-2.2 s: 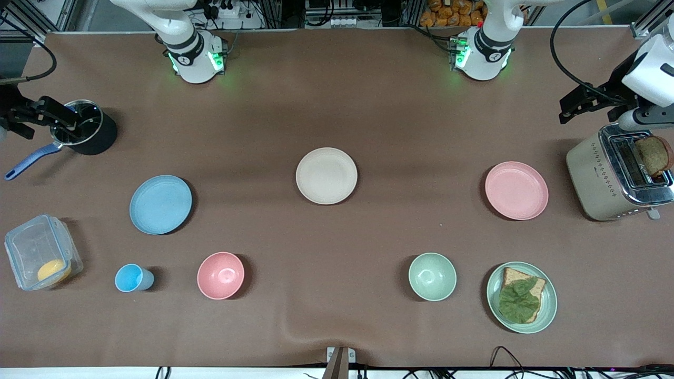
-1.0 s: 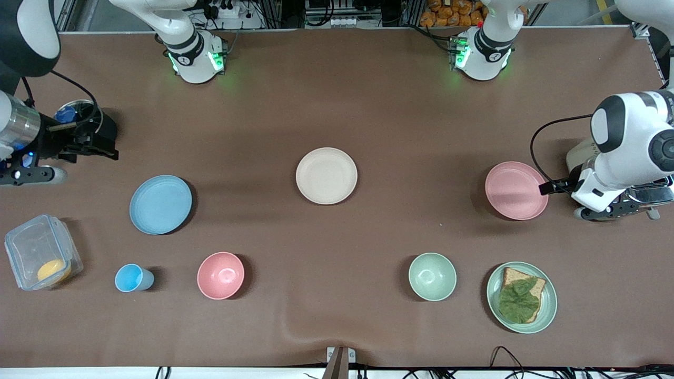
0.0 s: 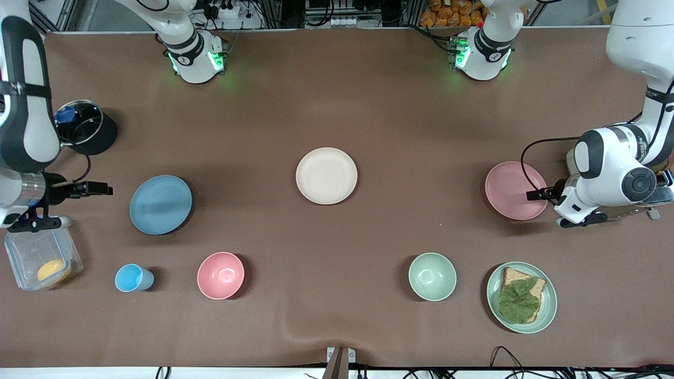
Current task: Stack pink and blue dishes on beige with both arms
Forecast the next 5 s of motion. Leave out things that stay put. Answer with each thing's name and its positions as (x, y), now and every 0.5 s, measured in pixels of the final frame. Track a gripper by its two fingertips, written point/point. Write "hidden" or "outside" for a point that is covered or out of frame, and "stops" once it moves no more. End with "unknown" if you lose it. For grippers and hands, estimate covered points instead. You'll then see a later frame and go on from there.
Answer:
pink plate: (516, 191) (516, 191) (516, 191) (504, 192) (479, 196) (453, 200) (403, 194) (343, 181) (336, 175) (329, 173) (327, 175)
blue plate: (161, 204) (161, 204) (161, 204) (160, 204) (159, 203) (158, 202) (157, 196) (159, 188) (172, 184) stops
robot's left gripper: (530, 196)/(557, 191) (528, 196)/(555, 192) (531, 195)/(551, 192) (536, 194)/(544, 193) (528, 196)/(531, 195) (499, 196)/(501, 196) (427, 187)/(429, 187) (369, 171)/(370, 171) (363, 165)/(365, 165) (357, 164)/(358, 164) (353, 166)/(354, 166)
robot's right gripper: (80, 195)/(110, 191) (110, 200)/(137, 197) (123, 198)/(149, 196) (130, 202)/(149, 202) (136, 204)/(141, 204) (135, 204)/(135, 204) (124, 198)/(124, 198) (132, 189)/(132, 189) (149, 187)/(149, 187) stops

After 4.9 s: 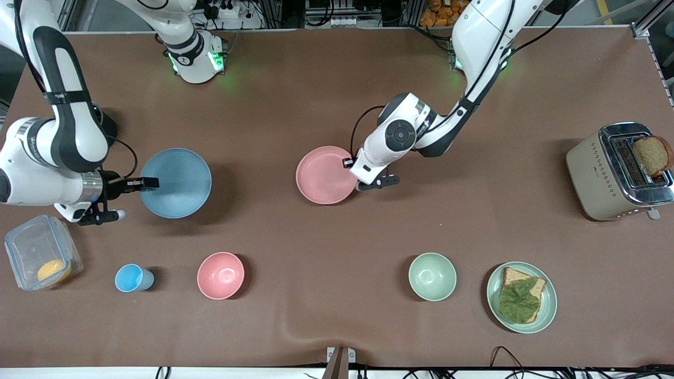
blue plate: (175, 183) (176, 183) (197, 178) (258, 170) (300, 172) (322, 169) stops
robot's left gripper: (354, 166)/(355, 166) (349, 168)/(356, 166) (380, 187)/(407, 178) (485, 170)/(522, 161) (539, 145)/(580, 137) (565, 122)/(609, 116) (573, 113)/(619, 109) (574, 111)/(621, 108) (578, 106)/(625, 103) (581, 103)/(628, 100) (583, 102)/(630, 96)
robot's right gripper: (150, 186)/(150, 186) (151, 186)/(151, 186) (169, 180)/(169, 180) (230, 169)/(230, 169) (270, 170)/(270, 170) (296, 166)/(296, 166) (298, 164)/(298, 164) (298, 166)/(299, 166) (285, 166)/(304, 167) (206, 180)/(234, 181) (120, 178)/(154, 173)

